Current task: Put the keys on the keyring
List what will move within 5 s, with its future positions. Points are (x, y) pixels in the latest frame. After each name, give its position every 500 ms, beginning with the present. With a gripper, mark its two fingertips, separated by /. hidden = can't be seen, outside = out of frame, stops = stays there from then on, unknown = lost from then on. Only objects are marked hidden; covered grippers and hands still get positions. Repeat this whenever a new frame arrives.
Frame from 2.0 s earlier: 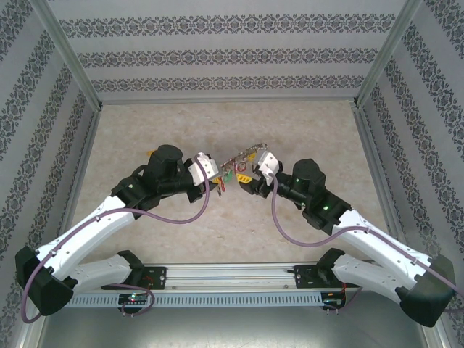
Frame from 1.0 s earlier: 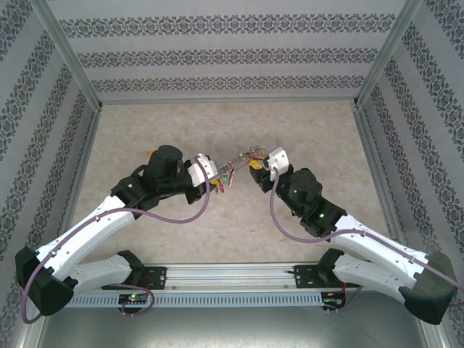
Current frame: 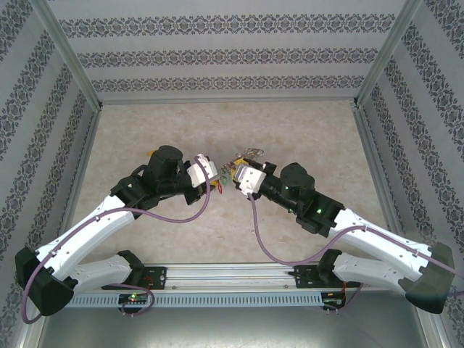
large metal keyring with tagged keys: (237, 162) (236, 162) (234, 160) (234, 160) (233, 162) (229, 172) (229, 173) (231, 173) (234, 173) (238, 172) (238, 172)
robot's left gripper: (216, 179)/(217, 182) (215, 180)/(216, 182) (214, 179)/(215, 181) (214, 178)/(215, 180) (213, 178)/(214, 180) (210, 180)/(211, 182) (206, 179)/(207, 182) (212, 174)/(212, 176) (216, 176)/(216, 179) (221, 175)/(222, 177) (223, 177)/(223, 179)
robot's right gripper: (232, 169)/(235, 163) (229, 170)/(231, 164) (230, 162)/(231, 162) (251, 152)/(255, 149) (248, 169)/(253, 160) (236, 163)/(240, 152) (242, 161)/(248, 160) (229, 170)/(238, 170) (240, 175)/(247, 176) (236, 168)/(240, 169) (233, 166)/(239, 168)

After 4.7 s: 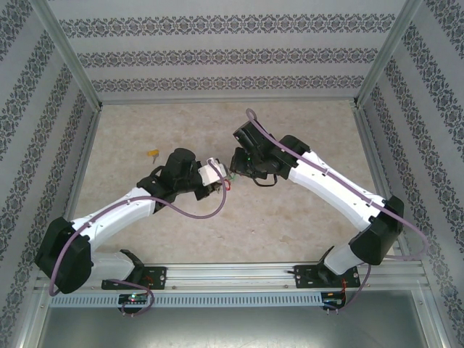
robot's left gripper: (222, 177)/(223, 179) (224, 178)/(225, 180) (226, 178)/(227, 180) (229, 179)/(230, 180) (230, 179)/(230, 180) (228, 179)/(229, 181) (228, 180)/(228, 181) (226, 180)/(227, 181) (226, 180)/(227, 181) (228, 177)/(229, 179) (232, 174)/(233, 176)
robot's right gripper: (236, 167)/(241, 168) (234, 166)/(238, 167) (235, 165)/(239, 166) (234, 161)/(239, 162) (238, 161)/(243, 161) (236, 161)/(241, 161) (238, 161)/(242, 160) (242, 159)/(244, 158) (251, 161)/(255, 159) (251, 155)/(256, 156) (247, 156)/(252, 157)

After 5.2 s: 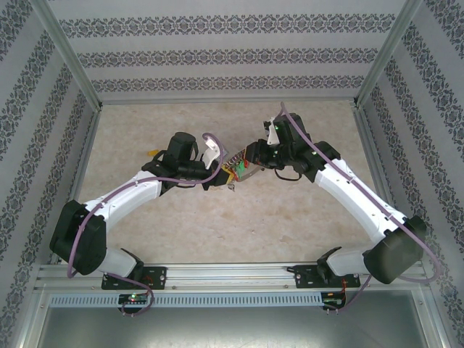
robot's right gripper: (246, 155)/(251, 157) (251, 154)/(256, 157) (244, 150)/(248, 153) (243, 150)/(248, 153) (244, 150)/(247, 153) (243, 152)/(246, 154) (244, 150)/(246, 152) (244, 150)/(246, 152) (243, 150)/(245, 152) (242, 153)/(242, 153) (240, 153)/(240, 153)

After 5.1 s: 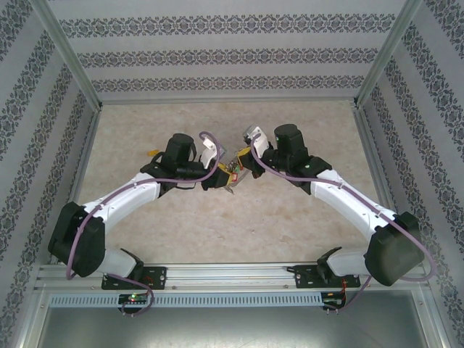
large metal keyring with tagged keys: (236, 171) (232, 168) (230, 175) (231, 175) stops
robot's left gripper: (231, 173)/(234, 177) (221, 163)/(225, 172) (222, 164)/(225, 173) (226, 167)/(226, 173) (229, 170)/(229, 173) (228, 169)/(229, 172) (228, 167)/(228, 171) (227, 164)/(228, 168) (229, 165)/(229, 169) stops
robot's right gripper: (238, 156)/(238, 156) (239, 155)/(240, 155) (236, 163)/(236, 163) (232, 166)/(232, 166) stops

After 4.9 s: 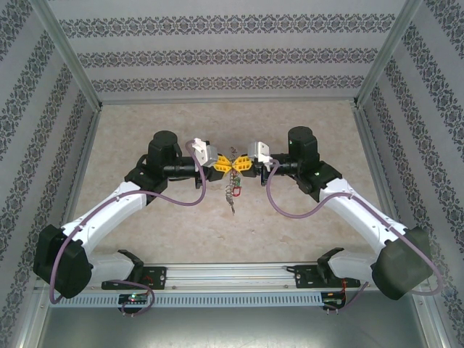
robot's left gripper: (231, 165)/(232, 169) (231, 166)/(231, 167) (231, 166)/(231, 166) (230, 165)/(230, 166) (229, 165)/(229, 165) (229, 165)/(229, 166) (204, 147)/(209, 156) (153, 149)/(174, 145) (147, 146)/(158, 142) (153, 154)/(161, 151) (154, 152)/(160, 151)

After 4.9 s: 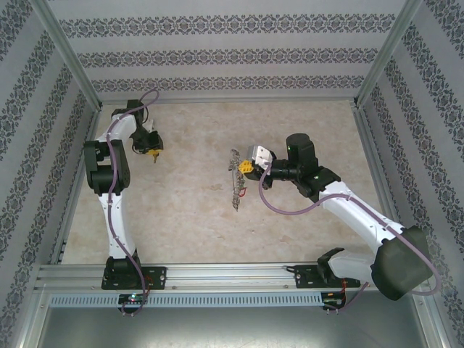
large metal keyring with tagged keys: (236, 178) (239, 181) (239, 179) (238, 178) (236, 178) (237, 174) (240, 168) stops
yellow-headed key: (154, 155) (158, 155) (172, 154) (196, 155) (220, 157) (230, 157) (232, 156) stops
robot's left gripper: (154, 152)/(160, 151) (157, 153)/(158, 152) (174, 143)/(174, 143) (215, 152)/(216, 153) (228, 155)/(228, 155) (229, 153)/(229, 153) (231, 152)/(231, 152) stops
robot's right gripper: (239, 169)/(239, 168) (240, 169)/(240, 169) (241, 166)/(241, 166) (237, 167)/(237, 167) (237, 167)/(237, 167) (240, 163)/(240, 162) (241, 158)/(241, 158) (243, 154)/(244, 154) stops

